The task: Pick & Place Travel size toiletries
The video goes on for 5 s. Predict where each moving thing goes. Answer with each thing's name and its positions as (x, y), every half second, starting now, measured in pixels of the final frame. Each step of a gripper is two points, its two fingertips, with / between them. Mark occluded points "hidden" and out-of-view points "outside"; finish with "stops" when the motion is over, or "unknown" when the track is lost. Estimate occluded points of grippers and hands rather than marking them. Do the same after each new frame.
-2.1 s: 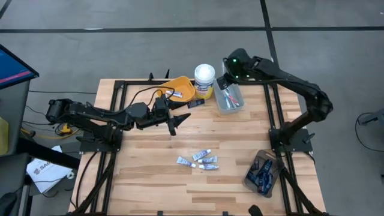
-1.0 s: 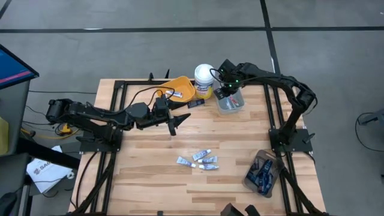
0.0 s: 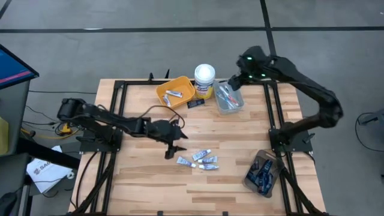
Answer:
light blue toothpaste tube: (186, 162) (186, 163) (186, 163) (187, 163) (187, 145) (186, 118) (181, 108) (176, 98) (175, 98) stops
robot's left gripper: (188, 138)/(187, 149) (191, 153)/(189, 163) (191, 161)/(189, 171) (190, 161)/(189, 168) (192, 154)/(192, 158) (181, 97)/(182, 99) (172, 89)/(175, 92) (168, 82)/(174, 87) (151, 75)/(156, 81) (150, 79)/(155, 85) (150, 80)/(155, 86)
robot's right gripper: (228, 84)/(235, 80) (244, 82)/(248, 75) (250, 85)/(254, 79) (250, 86)/(254, 79) (250, 86)/(254, 79) (250, 87)/(254, 80) (250, 91)/(252, 83) (229, 104)/(232, 96) (200, 119)/(202, 109) (195, 108)/(194, 98) (198, 101)/(197, 94)

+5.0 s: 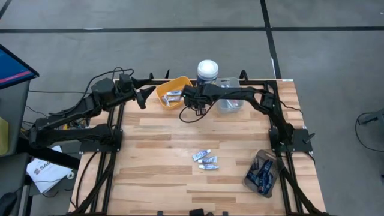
dark navy tube: hidden hidden hidden (196, 103) (196, 103) (196, 103) (196, 103) (196, 103) (196, 103) (196, 109) (196, 114)
robot's left gripper: (150, 80)/(155, 86) (150, 81)/(155, 87) (151, 82)/(156, 88) (167, 100)/(169, 107) (194, 111)/(195, 113) (196, 103)/(196, 104) (192, 102)/(192, 102) (191, 108)/(192, 109) (190, 104)/(194, 111) (191, 108)/(192, 110) (195, 120)/(195, 120)
robot's right gripper: (198, 101)/(197, 94) (195, 99)/(195, 98) (193, 102)/(193, 102) (194, 105)/(194, 105) (215, 95)/(215, 95) (217, 106)/(217, 106) (218, 110)/(218, 110) (223, 107)/(223, 107) (220, 111)/(220, 111) (220, 115)/(220, 115) (219, 116)/(219, 116)

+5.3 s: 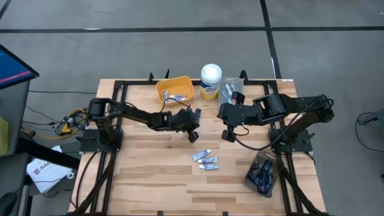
robot's left gripper: (199, 125)/(199, 125) (186, 106)/(186, 106) (143, 90)/(144, 95) (119, 86)/(117, 91) (121, 90)/(119, 95) (121, 92)/(119, 97) (123, 94)/(122, 99) (126, 97)/(125, 103) stops
robot's right gripper: (218, 116)/(218, 116) (216, 110)/(216, 109) (195, 123)/(204, 114) (187, 118)/(198, 115) (190, 123)/(200, 120) (193, 125)/(197, 123) (199, 130)/(200, 129) (217, 146)/(219, 145) (242, 172)/(245, 171) (265, 181)/(267, 180) (261, 180)/(268, 174)

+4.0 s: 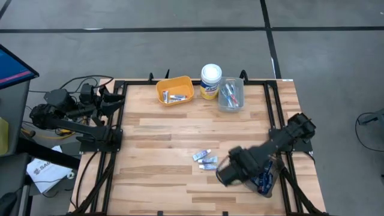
light blue toothpaste tube: (202, 155) (202, 155) (202, 155) (202, 155) (202, 155) (202, 155) (202, 155) (199, 151) (181, 114) (176, 86) (173, 84)
robot's left gripper: (126, 97)/(125, 102) (125, 95)/(125, 100) (125, 94)/(125, 100) (117, 90)/(118, 95) (136, 109)/(137, 114) (142, 114)/(142, 118) (142, 113)/(142, 118) stops
robot's right gripper: (242, 172)/(245, 171) (265, 181)/(267, 180) (261, 180)/(268, 174) (218, 162)/(223, 152) (204, 145)/(203, 134) (209, 153)/(207, 145) (210, 154)/(209, 147) (208, 150)/(207, 149) (188, 124)/(188, 122) (181, 89)/(182, 87) (180, 90)/(181, 89)

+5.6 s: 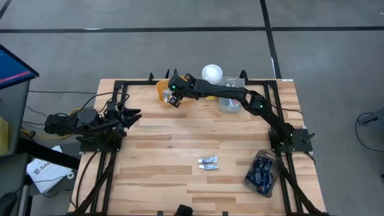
light blue toothpaste tube: (208, 160) (208, 160) hidden hidden (208, 160) (209, 160) (209, 159) (190, 127) (179, 102) (179, 93) (179, 91)
light blue toothpaste tube: (209, 167) (209, 167) (209, 167) (209, 167) (209, 167) (218, 166) stops
robot's right gripper: (177, 91)/(179, 88) (179, 99)/(182, 91) (196, 145)/(196, 137) (198, 164)/(197, 156) (198, 162)/(197, 154) (199, 163)/(199, 157) (199, 161)/(199, 159) (180, 138)/(180, 136) (168, 87)/(169, 86) (173, 83)/(174, 81) (173, 83)/(177, 76)

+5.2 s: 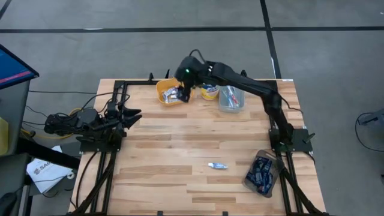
light blue toothpaste tube: (218, 166) (218, 166) (218, 166) (218, 165) (219, 165) (219, 164) hidden (184, 95) (183, 94) stops
robot's right gripper: (177, 88)/(180, 80) (193, 138)/(195, 130) (198, 159)/(200, 149) (202, 170)/(204, 161) (209, 171)/(211, 163) (210, 168)/(211, 164) (201, 154)/(202, 152) (175, 97)/(176, 96) (167, 81)/(170, 79) (168, 70)/(174, 61) (222, 66)/(226, 54)

